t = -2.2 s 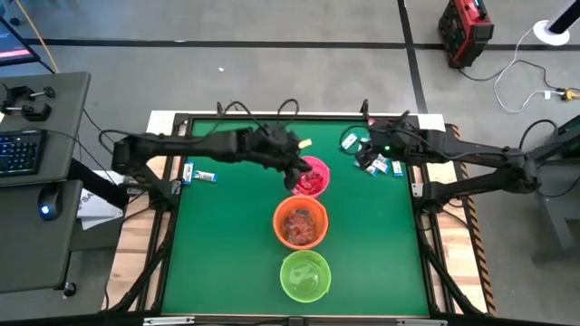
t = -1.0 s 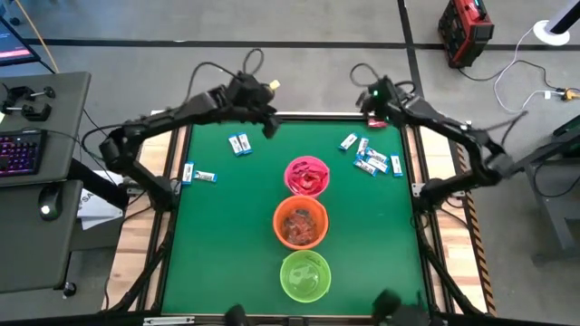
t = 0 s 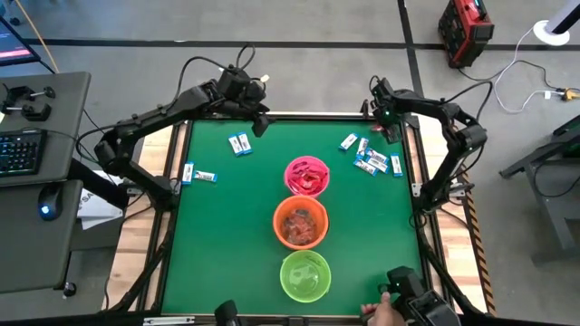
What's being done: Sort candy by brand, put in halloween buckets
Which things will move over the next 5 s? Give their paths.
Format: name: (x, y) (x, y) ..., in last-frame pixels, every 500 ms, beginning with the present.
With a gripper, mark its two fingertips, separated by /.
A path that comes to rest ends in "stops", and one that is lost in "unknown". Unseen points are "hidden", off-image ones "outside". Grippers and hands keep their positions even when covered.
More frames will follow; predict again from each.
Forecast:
red wrapped candy bar: (380, 128) (381, 130) (377, 122) (343, 137) (304, 169) (304, 177) stops
blue and white candy bar: (205, 176) (205, 176) (205, 176) (205, 176) (205, 176) (205, 176) (205, 176) (205, 176) (205, 177) (227, 193) (268, 226)
robot's left gripper: (269, 111)/(275, 120) (269, 111)/(275, 121) (257, 115)/(263, 124) (268, 130)/(273, 136) (268, 130)/(275, 135) (244, 136)/(252, 143) (214, 163)/(220, 172) (207, 172)/(208, 183) (208, 174)/(209, 183) (224, 176)/(224, 176) (266, 200)/(266, 200)
robot's right gripper: (379, 123)/(383, 133) (379, 127)/(381, 132) (379, 122)/(379, 122) (346, 135)/(346, 135) (312, 170)/(312, 170) (305, 167)/(313, 163) (295, 154)/(303, 148) (298, 161)/(306, 156) (299, 161)/(308, 156) (306, 157)/(314, 149) (336, 151)/(345, 141)

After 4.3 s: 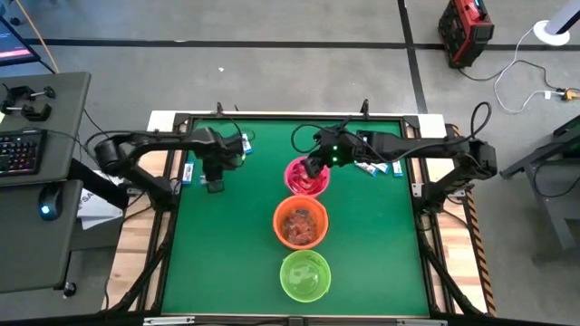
blue and white candy bar: (211, 180) (251, 213) (292, 246) (298, 264) (306, 272) stops
blue and white candy bar: (365, 167) (365, 167) (365, 167) (365, 167) hidden hidden (364, 168) (359, 172) (355, 177) (342, 192) (310, 248)
robot's left gripper: (213, 178)/(213, 180) (246, 184)/(246, 184) (291, 241)/(291, 241) (300, 263)/(300, 263) (293, 271)/(290, 282) (269, 215)/(267, 228) (265, 157)/(270, 167) (269, 157)/(274, 165) (262, 152)/(266, 161) (226, 144)/(229, 154) (234, 163)/(237, 172)
robot's right gripper: (301, 162)/(310, 156) (324, 149)/(333, 140) (338, 153)/(346, 142) (335, 162)/(344, 153) (333, 174)/(342, 165) (360, 165)/(372, 159) (359, 164)/(366, 155) (360, 169)/(365, 160) (363, 167)/(363, 166) (340, 184)/(340, 184) (312, 254)/(313, 253)

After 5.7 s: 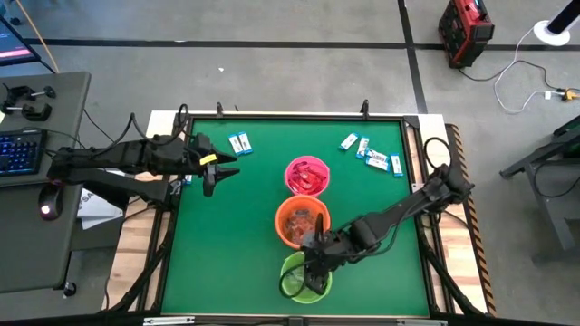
blue and white candy bar: (188, 172) (188, 172) (188, 172) (188, 172) (188, 172) (190, 173) (216, 175) (228, 182) stops
robot's left gripper: (237, 160)/(239, 170) (228, 155)/(234, 163) (203, 156)/(208, 162) (196, 164)/(196, 164) (186, 175)/(186, 175) (189, 175)/(189, 175) (221, 174)/(221, 174) (229, 179)/(229, 179) (229, 173)/(232, 175) (228, 173)/(239, 177) (227, 176)/(238, 180)
robot's right gripper: (307, 275)/(312, 264) (350, 232)/(358, 220) (353, 232)/(359, 223) (347, 231)/(353, 222) (344, 224)/(350, 216) (335, 215)/(342, 208) (331, 209)/(338, 204) (331, 209)/(338, 204) (331, 209)/(338, 204) (331, 208)/(338, 202) (331, 204)/(338, 199)

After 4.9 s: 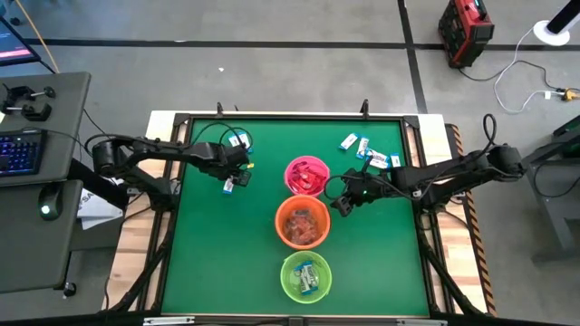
blue and white candy bar: (229, 183) (233, 184) (259, 206) (286, 227) (298, 246) (307, 263) (312, 273) stops
blue and white candy bar: (377, 164) (377, 164) (377, 164) (377, 164) (377, 164) (377, 164) (377, 164) (377, 164) (377, 165) (375, 175) (373, 187)
pink plastic bucket: (306, 177) (306, 177) (306, 177) (306, 177) (306, 177) (306, 177) (306, 177) (306, 177) (306, 177) (304, 180) (298, 185)
robot's left gripper: (226, 176)/(238, 180) (235, 176)/(236, 177) (255, 162)/(255, 162) (289, 213)/(289, 213) (316, 267)/(316, 268) (311, 261)/(310, 273) (282, 171)/(285, 182) (276, 155)/(278, 163) (275, 152)/(277, 160) (277, 151)/(279, 157) (276, 146)/(280, 152)
robot's right gripper: (331, 205)/(338, 199) (330, 204)/(337, 199) (317, 193)/(322, 190) (335, 181)/(335, 179) (346, 197)/(346, 192) (347, 200)/(347, 193) (345, 176)/(353, 175) (367, 164)/(378, 159) (377, 171)/(385, 163) (378, 175)/(379, 174) (380, 194)/(380, 194)

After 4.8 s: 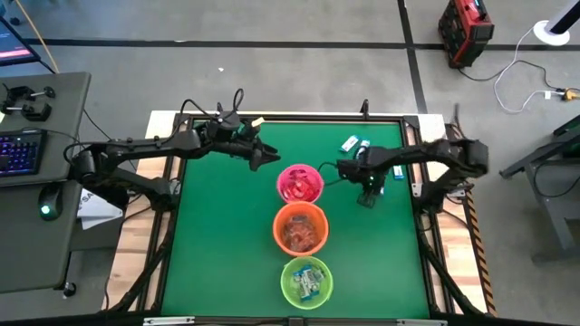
blue and white candy bar: (373, 187) hidden hidden (318, 280) (308, 278) hidden (316, 283) stops
blue and white candy bar: hidden hidden hidden hidden hidden hidden hidden (236, 145) (235, 147) (234, 149) (244, 159)
robot's left gripper: (278, 152)/(280, 157) (276, 143)/(280, 148) (281, 163)/(284, 167) (270, 158)/(272, 164) (266, 157)/(267, 164) (264, 147)/(268, 153) (259, 144)/(266, 147) (235, 141)/(245, 143) (231, 144)/(241, 143) (229, 151)/(239, 149) (239, 145)/(239, 145)
robot's right gripper: (375, 189)/(376, 188) (393, 195)/(393, 195) (342, 225)/(342, 225) (320, 279)/(320, 279) (311, 287)/(312, 285) (334, 275)/(339, 258) (372, 228)/(377, 214) (359, 213)/(367, 205) (351, 212)/(359, 205) stops

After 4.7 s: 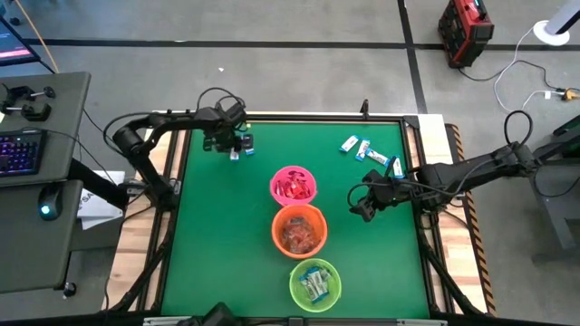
blue and white candy bar: (234, 149) (250, 165) (272, 204) (296, 253) (308, 268) (317, 280) stops
robot's left gripper: (232, 152)/(237, 152) (242, 141)/(243, 141) (270, 207)/(270, 207) (306, 252)/(306, 252) (311, 287)/(311, 288) (315, 276)/(312, 288) (288, 188)/(288, 202) (269, 137)/(276, 145) (269, 133)/(276, 143) (254, 111)/(262, 120) (248, 105)/(256, 113)
robot's right gripper: (350, 210)/(358, 203) (350, 210)/(358, 203) (350, 211)/(356, 201) (335, 207)/(338, 199) (334, 204)/(337, 197) (333, 199)/(338, 193) (347, 171)/(358, 173) (359, 146)/(371, 148) (362, 143)/(374, 147) (356, 141)/(368, 145) (363, 144)/(364, 144)

